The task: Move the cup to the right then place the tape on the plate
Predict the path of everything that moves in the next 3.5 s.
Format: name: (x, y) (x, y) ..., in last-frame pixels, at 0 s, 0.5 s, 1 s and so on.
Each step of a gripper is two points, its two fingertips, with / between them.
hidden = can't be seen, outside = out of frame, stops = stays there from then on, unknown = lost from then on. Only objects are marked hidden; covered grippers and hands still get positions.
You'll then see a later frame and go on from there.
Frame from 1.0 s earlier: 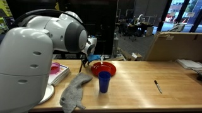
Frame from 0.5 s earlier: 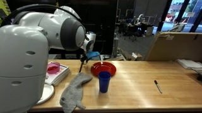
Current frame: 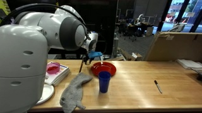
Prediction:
small roll of tape: (88, 63) (92, 63) (96, 64) (100, 66) (102, 69) stops
gripper: (89, 63)/(85, 64) (93, 63)/(89, 64) (97, 62)/(93, 63) (102, 66)/(98, 66) (104, 68)/(100, 69) (105, 69)/(98, 70) (101, 65)/(93, 66) (94, 54)/(86, 56)

